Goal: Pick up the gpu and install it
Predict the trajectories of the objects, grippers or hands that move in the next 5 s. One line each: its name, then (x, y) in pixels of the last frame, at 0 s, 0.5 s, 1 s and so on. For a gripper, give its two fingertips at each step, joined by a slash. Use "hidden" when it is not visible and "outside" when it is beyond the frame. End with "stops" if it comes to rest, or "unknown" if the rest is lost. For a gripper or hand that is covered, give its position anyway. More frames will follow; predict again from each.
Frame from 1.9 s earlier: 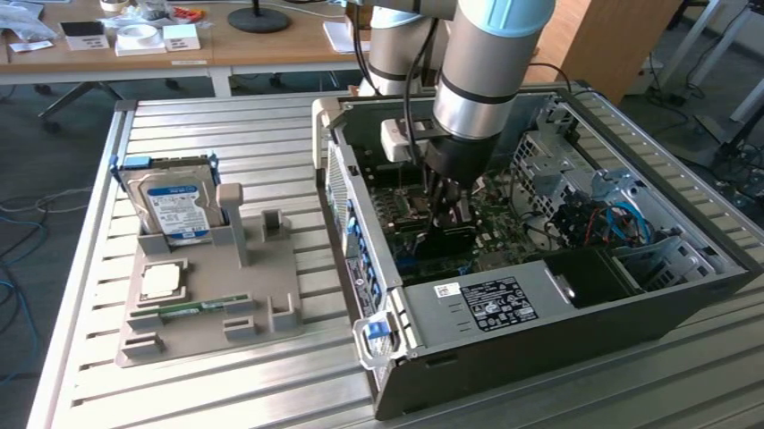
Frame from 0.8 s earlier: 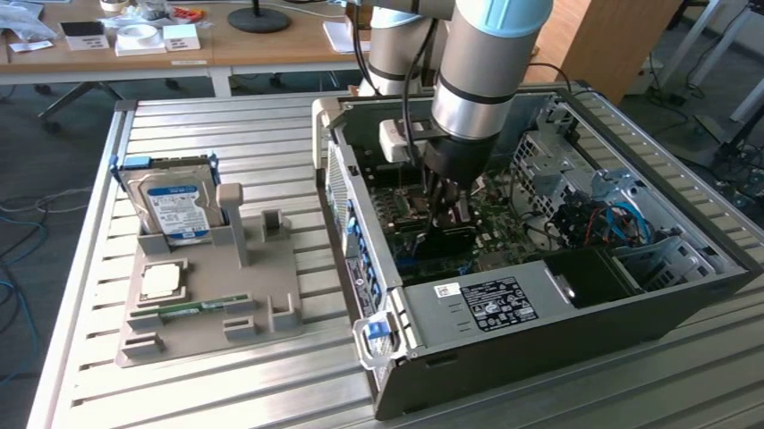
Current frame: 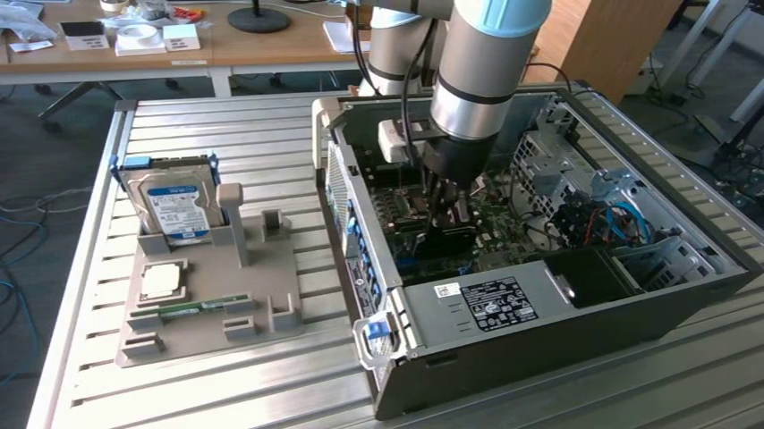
gripper: (431, 232)/(431, 232) (431, 232)/(431, 232) (432, 227)/(432, 227) (434, 220)/(435, 220) (437, 212)/(437, 212) (440, 201)/(440, 202) (444, 190)/(444, 191) (446, 183)/(446, 183) stops

